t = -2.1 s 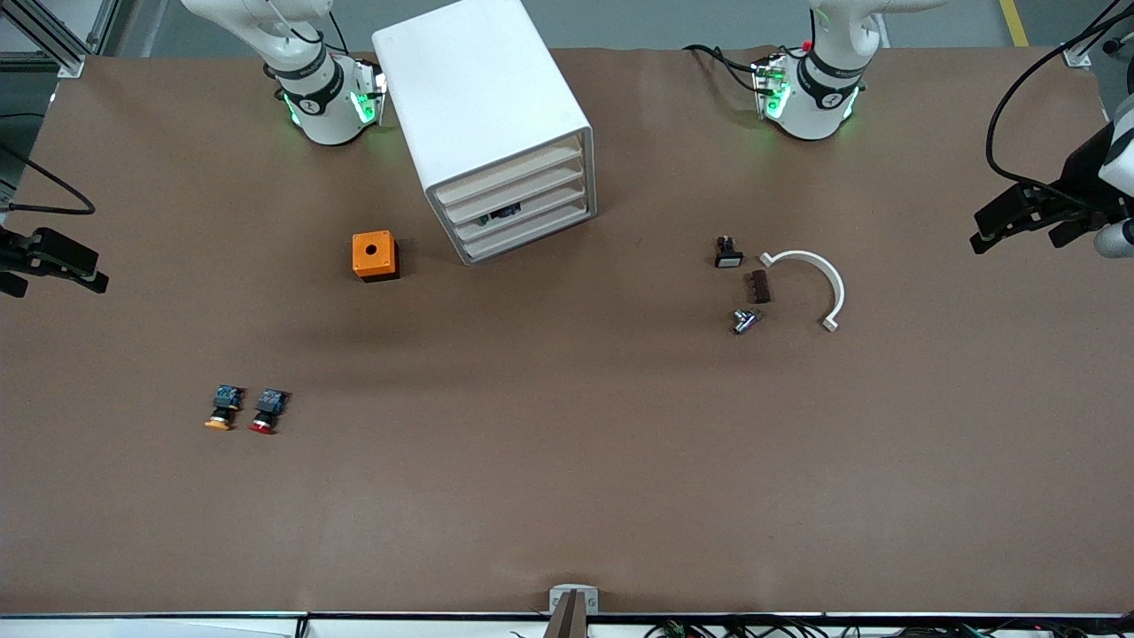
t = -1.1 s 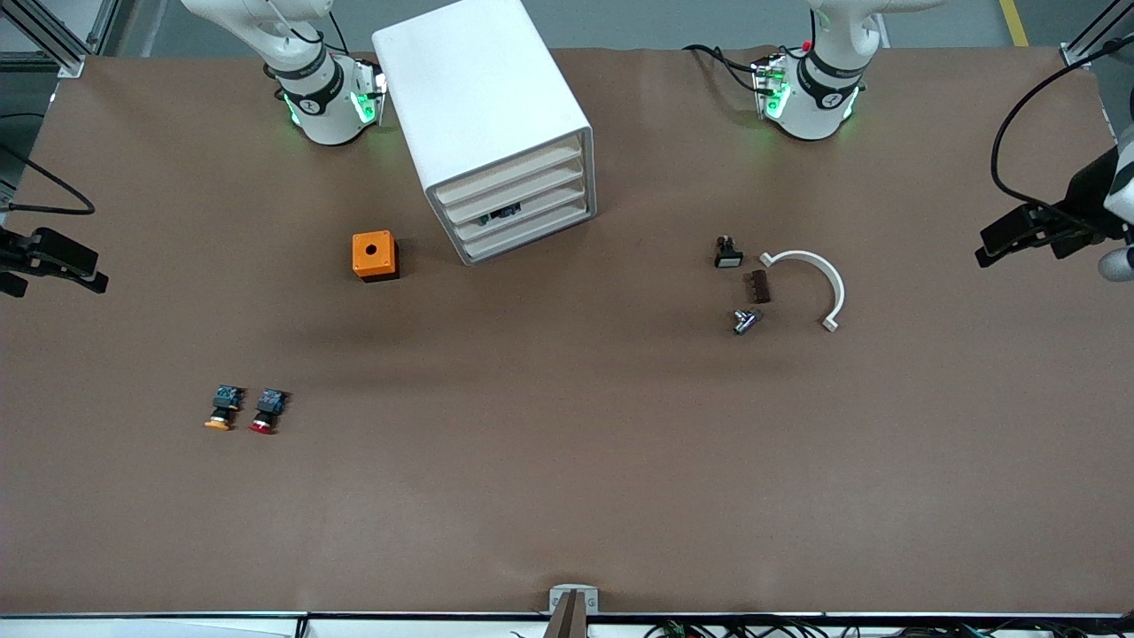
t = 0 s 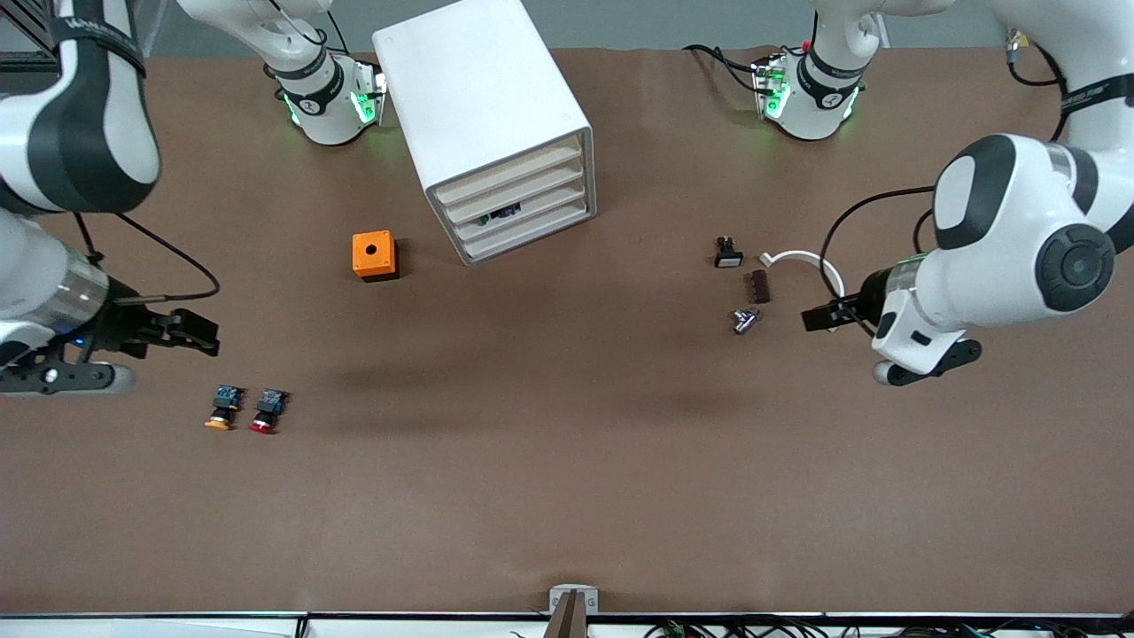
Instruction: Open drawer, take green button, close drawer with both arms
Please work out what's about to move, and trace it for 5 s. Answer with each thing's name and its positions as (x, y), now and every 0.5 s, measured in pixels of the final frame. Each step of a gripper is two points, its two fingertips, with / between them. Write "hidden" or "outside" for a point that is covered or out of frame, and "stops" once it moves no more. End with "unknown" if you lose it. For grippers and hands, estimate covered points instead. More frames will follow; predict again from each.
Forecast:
white drawer: (505, 183) (505, 183) (505, 183) (505, 183) (505, 183) (505, 183) (505, 183) (505, 183) (505, 183) (511, 194) (521, 217)
green button: (501, 214) (501, 214) (501, 214) (501, 214) (501, 214) (501, 214) (501, 214) (501, 214) (501, 214) (507, 228) (517, 253)
robot's left gripper: (804, 319)/(856, 301) (718, 335)/(755, 295) (655, 326)/(675, 278) (613, 308)/(621, 263) (576, 268)/(578, 239) (564, 243)/(564, 219) (559, 221)/(560, 200) (552, 204)/(553, 191) (551, 196)/(550, 192) (554, 202)/(554, 198) (570, 234)/(570, 231)
robot's right gripper: (146, 351)/(213, 349) (190, 337)/(249, 348) (225, 326)/(280, 346) (281, 307)/(332, 335) (291, 303)/(342, 332) (291, 303)/(342, 332) (291, 302)/(342, 332) (306, 297)/(356, 328) (328, 290)/(373, 326) (396, 273)/(436, 312) (465, 256)/(504, 296)

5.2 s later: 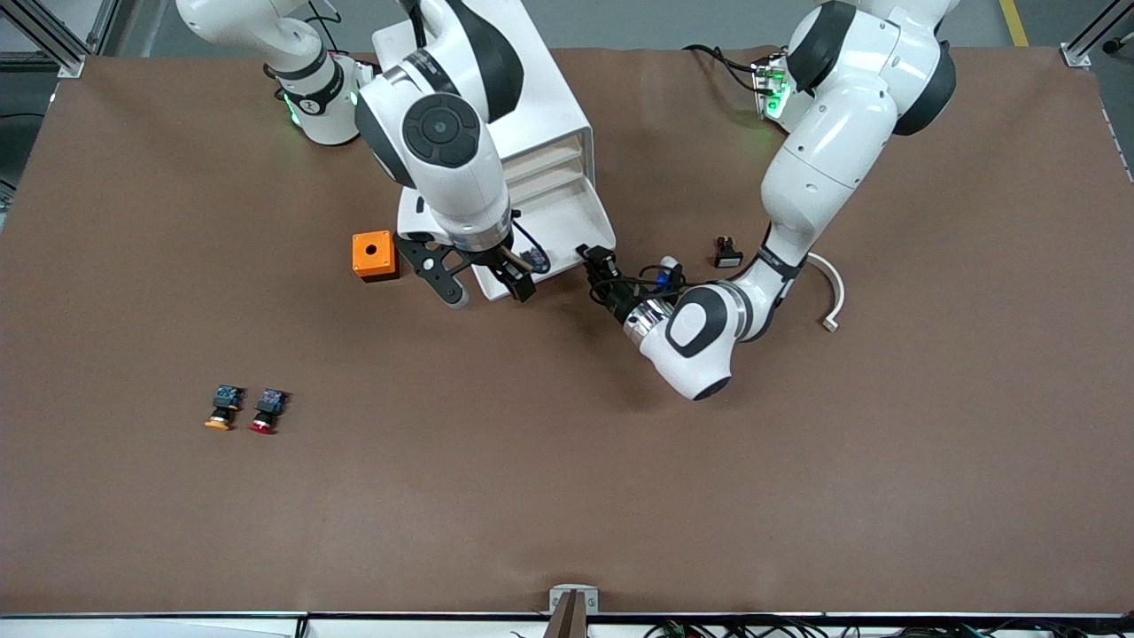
green button: (521, 264) (523, 276) (523, 276) (523, 276) (523, 276) (523, 278) (510, 287) (443, 337) (369, 387) (313, 423) (313, 425)
robot's left gripper: (578, 250)/(578, 246) (581, 269)/(580, 253) (587, 304)/(593, 266) (604, 331)/(620, 287) (633, 371)/(656, 327) (649, 400)/(676, 360) (644, 411)/(673, 372) (638, 408)/(667, 370) (624, 400)/(658, 364) (602, 382)/(641, 351) (579, 355)/(618, 326)
robot's right gripper: (480, 253)/(517, 292) (500, 262)/(532, 300) (516, 255)/(546, 289) (518, 256)/(545, 287) (520, 261)/(540, 284) (526, 266)/(540, 281) (518, 267)/(533, 282) (448, 318)/(468, 330) (350, 378)/(371, 387) (306, 411)/(326, 415) (300, 414)/(321, 416)

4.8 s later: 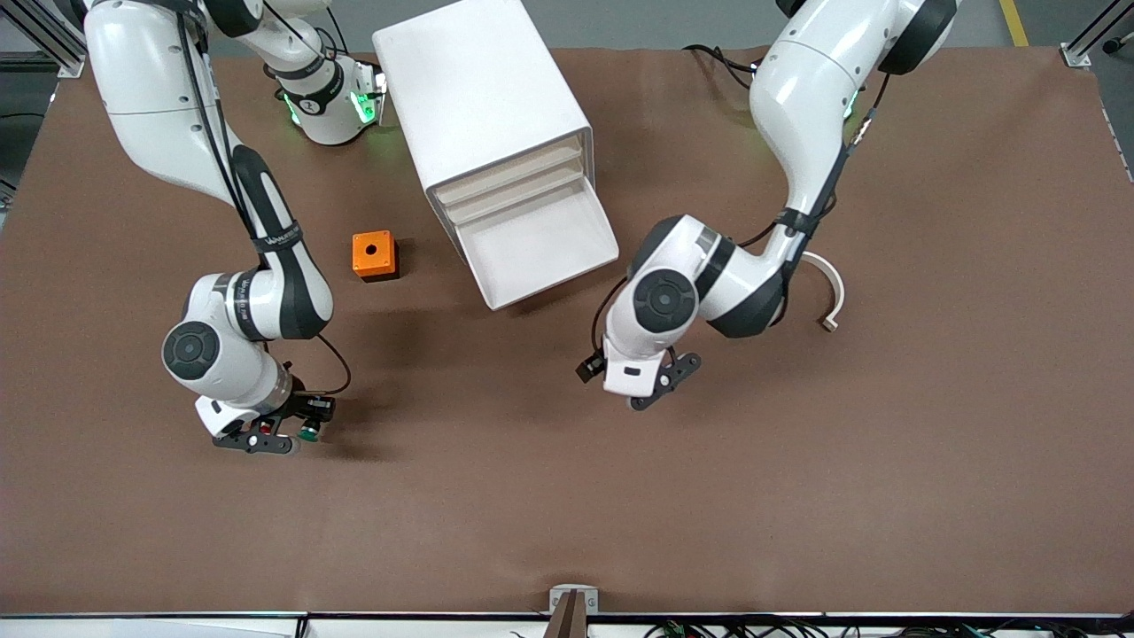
white drawer: (532, 237) (532, 237) (532, 237) (523, 220) (513, 200) (506, 186) stops
robot's left gripper: (591, 369)/(631, 340) (559, 330)/(598, 303) (538, 301)/(578, 277) (529, 288)/(568, 264) (515, 272)/(552, 245) (502, 256)/(536, 227) (496, 250)/(529, 220) (500, 261)/(534, 232) (573, 332)/(615, 299) (761, 315)/(815, 294) (908, 281)/(970, 272)
robot's right gripper: (303, 414)/(325, 416) (302, 414)/(326, 416) (284, 420)/(330, 424) (223, 403)/(276, 405) (176, 355)/(235, 356) (123, 302)/(189, 301) (94, 258)/(165, 257) (69, 241)/(143, 240) (48, 236)/(125, 236) (56, 241)/(131, 241) (56, 242)/(132, 242)

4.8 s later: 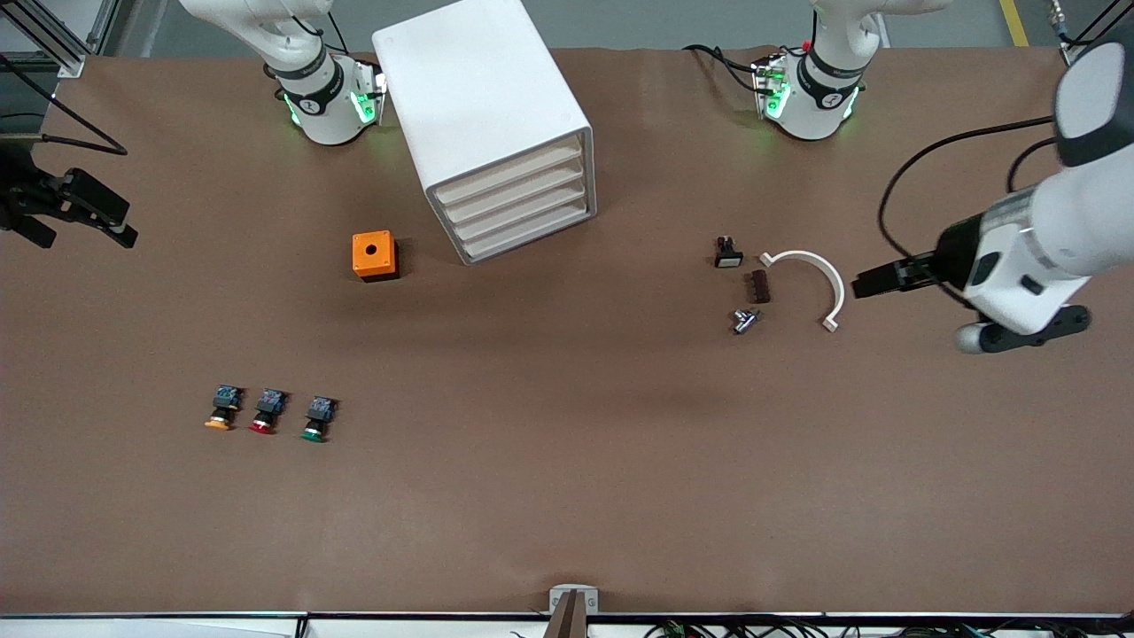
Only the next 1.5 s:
robot's left gripper: (860, 290)/(919, 277) (921, 258)/(986, 254) (921, 227)/(987, 223) (932, 229)/(1000, 224)

